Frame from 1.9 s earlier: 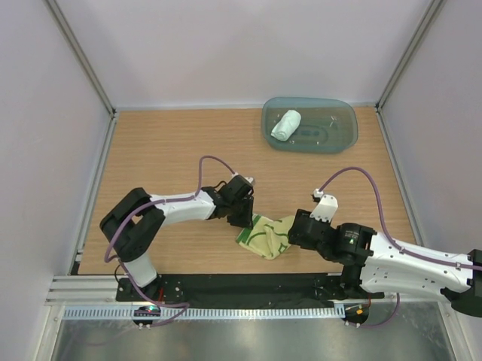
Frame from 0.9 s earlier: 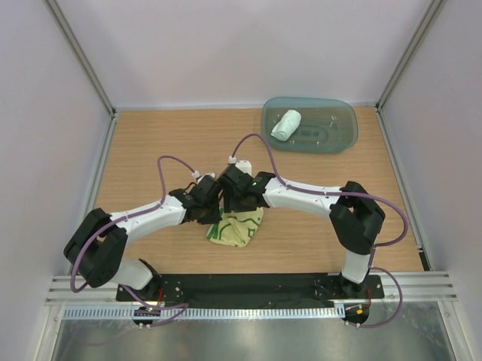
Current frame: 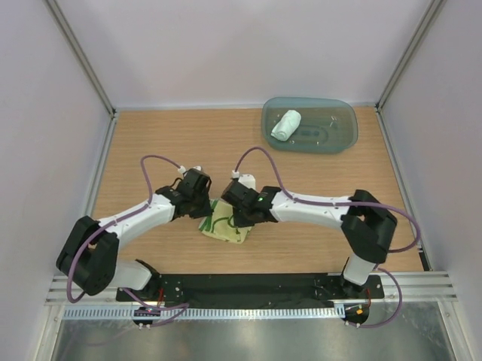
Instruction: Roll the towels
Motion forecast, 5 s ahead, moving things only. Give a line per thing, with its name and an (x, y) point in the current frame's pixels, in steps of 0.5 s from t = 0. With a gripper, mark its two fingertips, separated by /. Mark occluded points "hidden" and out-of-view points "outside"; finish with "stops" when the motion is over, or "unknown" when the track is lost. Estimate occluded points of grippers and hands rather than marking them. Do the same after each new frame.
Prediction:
yellow towel with green pattern: (227, 221) (230, 222) (233, 223) (235, 224) (237, 224) (237, 223) (238, 223) (227, 221) (225, 221) stops
robot's left gripper: (210, 213)/(210, 213) (203, 206)/(215, 203) (200, 202)/(213, 199) (209, 196)/(221, 196) (249, 212)/(261, 217) (267, 235)/(278, 242) (268, 244)/(274, 247) (256, 245)/(256, 245) (258, 241)/(258, 241) (252, 237)/(252, 237) (252, 238)/(252, 238)
robot's right gripper: (238, 224)/(238, 224) (270, 236)/(288, 236) (258, 229)/(261, 229) (265, 242)/(267, 242) (298, 187)/(305, 190) (307, 196)/(315, 200) (306, 198)/(314, 202) (278, 208)/(289, 215) (256, 219)/(268, 227) (261, 223)/(261, 224) (259, 200)/(273, 205)

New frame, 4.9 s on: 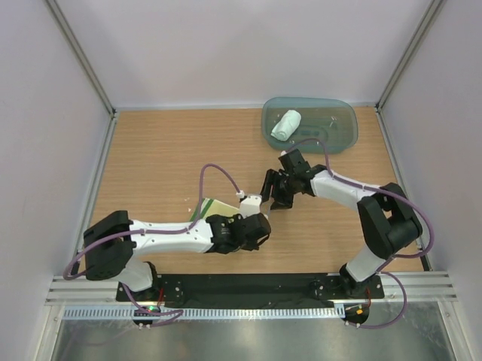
yellow towel with green pattern: (221, 220) (225, 224) (219, 223) (218, 221) (218, 218) (215, 213) (217, 212) (217, 213) (215, 218) (208, 220) (205, 222)
robot's left gripper: (253, 239)/(253, 239) (234, 234)/(234, 234) (221, 238)/(221, 238) (223, 235)/(223, 235) (210, 225)/(222, 224) (226, 228)/(242, 234) (232, 228)/(243, 233) (234, 227)/(237, 228) (226, 234)/(228, 234) (217, 236)/(218, 235) (211, 227)/(212, 226)
robot's right gripper: (257, 203)/(271, 208) (262, 194)/(276, 198) (249, 216)/(253, 216) (233, 226)/(235, 226) (234, 220)/(237, 221) (234, 220)/(237, 220) (238, 215)/(241, 215) (242, 209)/(250, 211) (246, 183)/(258, 187) (236, 204)/(247, 207) (219, 221)/(229, 225)

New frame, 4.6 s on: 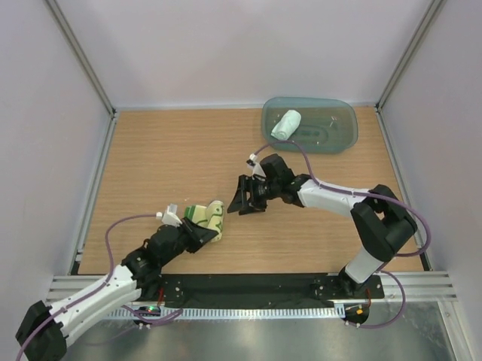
yellow towel with green pattern: (206, 220) (205, 223) (207, 227) (207, 228) (212, 226) (216, 226) (220, 225) (223, 226) (225, 226) (228, 227) (234, 229)
robot's left gripper: (215, 233)/(216, 232) (211, 231)/(212, 229) (209, 243)/(211, 242) (208, 243)/(210, 241) (217, 239)/(219, 238) (221, 239)/(227, 237) (213, 228)/(226, 228) (225, 228)/(247, 236) (229, 233)/(242, 237) (236, 234)/(239, 235) (247, 234)/(247, 234)
robot's right gripper: (229, 210)/(240, 213) (217, 219)/(227, 223) (221, 212)/(231, 217) (212, 226)/(225, 227) (214, 226)/(228, 227) (223, 227)/(226, 227) (228, 224)/(231, 224) (230, 226)/(234, 226) (233, 227)/(237, 227) (234, 228)/(238, 229) (248, 226)/(251, 228)

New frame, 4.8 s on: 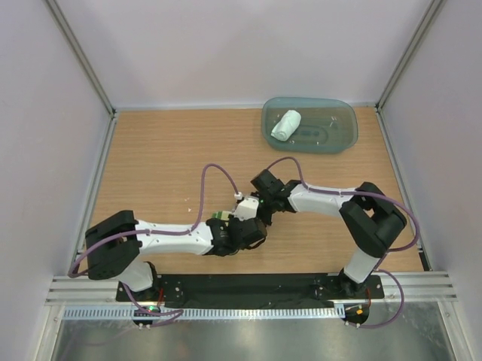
yellow towel with green pattern: (233, 228) (236, 232) (227, 229) (215, 230) (209, 231) (207, 232) (212, 227) hidden hidden hidden hidden
robot's left gripper: (243, 235)/(243, 235) (242, 240)/(242, 240) (225, 234)/(225, 234) (217, 237)/(217, 236) (212, 239)/(212, 239) (211, 239)/(212, 239) (204, 239)/(216, 232) (224, 231)/(244, 236) (229, 228)/(249, 239) (231, 226)/(252, 236) (246, 234)/(248, 234)
robot's right gripper: (243, 227)/(247, 228) (256, 221)/(273, 228) (270, 192)/(289, 201) (253, 210)/(268, 217) (224, 226)/(233, 228) (213, 228)/(217, 229) (225, 221)/(228, 221) (244, 220)/(247, 220) (247, 223)/(250, 223) stops

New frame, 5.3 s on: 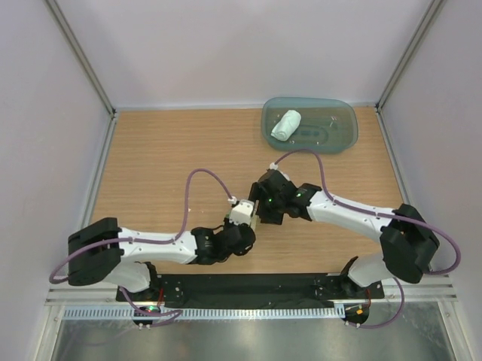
yellow towel with green pattern: (244, 229) (222, 228) (216, 233) (213, 236) (213, 232) (238, 173) (293, 111) (308, 124) (309, 127) (297, 126) (294, 126)
pale mint rolled towel: (286, 125) (286, 125) (286, 125) (286, 125) (286, 125) (286, 125) (286, 125) (286, 125) (286, 126) (278, 127) (276, 127)
robot's left gripper: (244, 234)/(245, 234) (221, 235)/(221, 235) (217, 242)/(218, 242) (216, 243)/(216, 243) (209, 247)/(222, 238) (204, 238)/(223, 235) (208, 242)/(226, 241) (210, 238)/(228, 237) (215, 235)/(232, 233) stops
robot's right gripper: (243, 215)/(261, 221) (249, 205)/(266, 212) (223, 225)/(235, 228) (211, 236)/(219, 236) (209, 235)/(210, 235) (234, 171)/(236, 171) (296, 104)/(298, 106) (308, 126)/(309, 128) (311, 128)/(313, 129) (295, 127)/(298, 128) (291, 128)/(302, 131)

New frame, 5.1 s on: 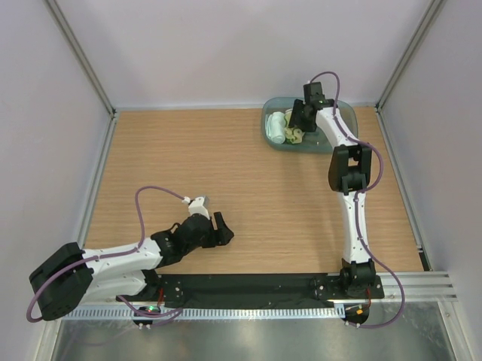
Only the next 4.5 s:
robot's left gripper: (216, 234)/(232, 233) (216, 234)/(232, 233) (216, 234)/(232, 232) (216, 234)/(231, 232) (215, 235)/(231, 232) (203, 219)/(223, 219) (164, 189)/(193, 189) (129, 188)/(155, 179) (140, 181)/(163, 175) (148, 180)/(171, 177)
robot's right gripper: (291, 128)/(303, 131) (290, 131)/(305, 134) (290, 130)/(305, 133) (292, 127)/(308, 131) (294, 131)/(311, 135) (290, 149)/(310, 151) (290, 160)/(310, 162) (288, 159)/(308, 161) (286, 160)/(306, 162) (284, 162)/(303, 164)

